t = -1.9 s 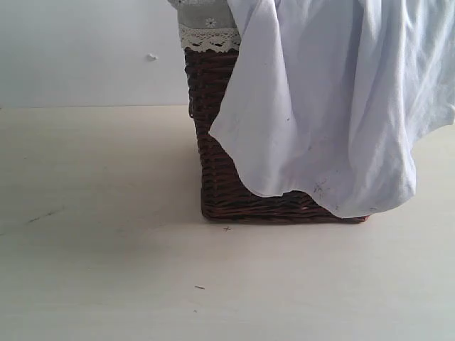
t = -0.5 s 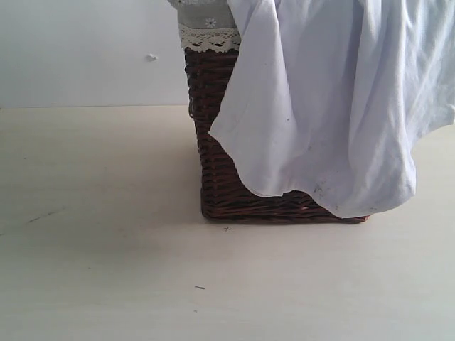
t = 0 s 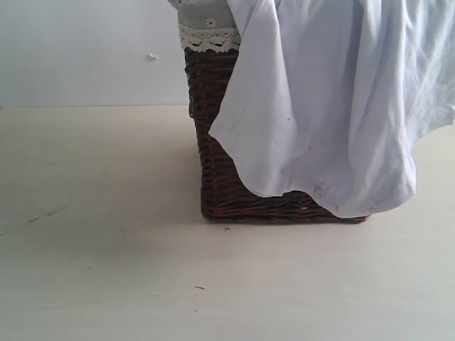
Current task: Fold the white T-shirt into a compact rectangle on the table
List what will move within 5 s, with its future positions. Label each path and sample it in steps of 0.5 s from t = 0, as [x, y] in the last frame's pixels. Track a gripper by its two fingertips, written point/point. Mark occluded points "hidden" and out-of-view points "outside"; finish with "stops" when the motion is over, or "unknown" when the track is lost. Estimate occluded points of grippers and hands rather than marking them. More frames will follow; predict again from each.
white T-shirt with red lettering: [334, 96] [334, 96] [334, 96] [334, 96] [334, 96] [334, 96] [334, 96] [333, 95] [338, 91] [364, 74] [353, 60]
robot's left gripper: outside outside outside outside outside [16, 161]/[16, 161] [19, 162]/[19, 162] [17, 155]/[17, 155] [17, 153]/[17, 153] [38, 107]/[38, 107] [36, 86]/[36, 86]
robot's right gripper: outside outside outside outside outside outside [433, 125]/outside [426, 111]/[432, 106] [445, 66]/[445, 65] outside outside

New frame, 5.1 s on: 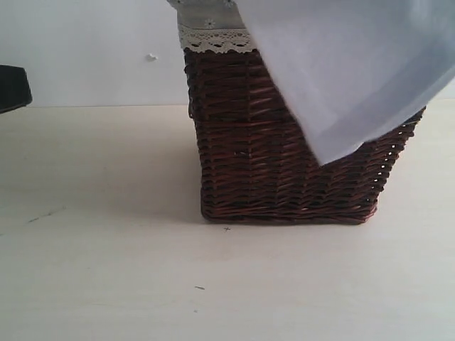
white T-shirt with red lettering: [348, 57] [321, 99] [320, 102] [320, 102] [320, 102] [320, 101] [313, 50] hidden hidden hidden [317, 25]
robot's left gripper: [35, 86]/[35, 85] [35, 85]/[35, 84] [38, 102]/[38, 101] [38, 108]/[38, 108] [39, 120]/[39, 120] [38, 118]/[38, 118] [38, 118]/[38, 118] [87, 151]/[87, 151] [249, 187]/[249, 187] [374, 185]/[374, 185] [394, 128]/[395, 128]
robot's right gripper: outside outside outside [356, 239]/[372, 228] [317, 256]/[358, 244] [303, 219]/[345, 202] [354, 58]/[357, 56] outside outside stops

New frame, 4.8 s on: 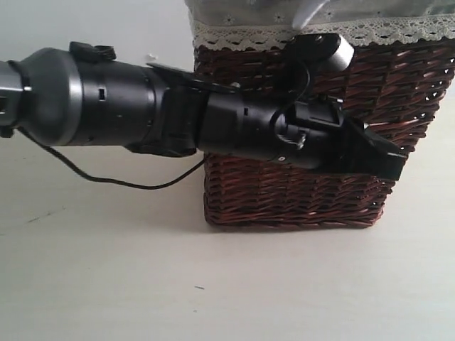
white T-shirt with red lettering: [310, 9] [327, 50] [341, 66] [351, 94] [347, 166] [342, 238] [341, 250] [342, 246] [343, 244] [341, 238] [334, 224]
brown wicker basket with lace liner: [315, 104] [315, 91] stops
robot's left gripper: [398, 153]/[398, 153] [376, 112]/[377, 113] [299, 102]/[299, 103] [144, 74]/[144, 74] [163, 118]/[163, 119] [219, 204]/[225, 215] [298, 216]/[312, 267] [285, 176]/[299, 224] [289, 177]/[299, 229] [261, 195]/[266, 241] [231, 128]/[231, 131]
robot's right gripper: outside outside outside outside [377, 4]/[379, 2] outside outside outside outside outside outside

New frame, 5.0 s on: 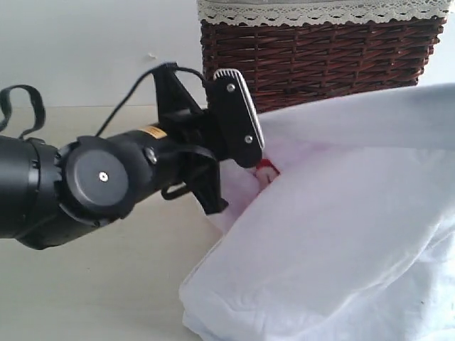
white T-shirt with red lettering: [334, 224] [263, 159] [218, 130] [220, 167] [222, 206] [220, 243] [203, 265] [203, 271] stops
robot's left gripper: [231, 128]/[231, 131] outside outside outside outside [43, 132]/[44, 134] outside outside outside [34, 182]/[34, 183] outside
robot's right gripper: outside outside outside outside outside outside [452, 175]/outside outside [436, 218]/[437, 218] [435, 223]/[436, 223] [434, 225]/[434, 225]

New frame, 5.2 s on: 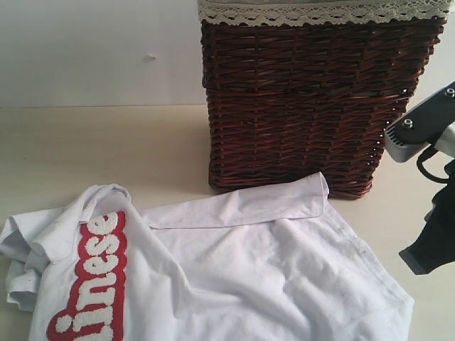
white T-shirt with red lettering: [203, 271] [203, 271] [203, 271] [203, 271] [203, 271] [203, 271] [204, 271] [200, 270] [190, 270] [180, 269] [179, 269]
robot's left gripper: outside [79, 227]/[79, 227] [35, 257]/[35, 257] outside [60, 329]/[60, 330] [87, 315]/[87, 315] [90, 294]/[93, 304] [90, 296]/[105, 330] [95, 298]/[110, 331] [98, 295]/[113, 327] [99, 295]/[114, 327]
robot's right gripper: [433, 226]/[433, 225] [432, 228]/[433, 228] [432, 230]/[432, 230] [415, 340]/[415, 339] outside outside [317, 278]/[343, 256] [315, 314]/[341, 293] [265, 288]/[266, 287] [218, 253]/[248, 239] [297, 314]/[328, 292]

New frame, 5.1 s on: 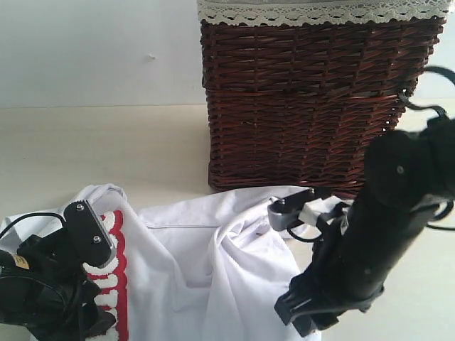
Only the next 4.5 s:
white T-shirt with red lettering: [180, 269] [180, 269] [207, 273] [234, 277] [248, 276] [253, 273] [258, 269] [261, 265] stops
robot's left gripper: [99, 295]/[114, 327] [99, 295]/[114, 327] [99, 293]/[115, 324] [109, 252]/[127, 280] [108, 244]/[127, 271] [107, 250]/[126, 276] [92, 231]/[113, 252] [94, 173]/[119, 186] [42, 229]/[75, 245] [61, 259]/[90, 281]
robot's right gripper: [296, 328]/[329, 308] [287, 318]/[296, 315] [378, 340]/[379, 339] [381, 286]/[416, 263] [323, 234]/[348, 210] [331, 220]/[341, 207] [379, 197]/[380, 196] [388, 183]/[424, 164] [325, 226]/[357, 210] [324, 227]/[357, 211]

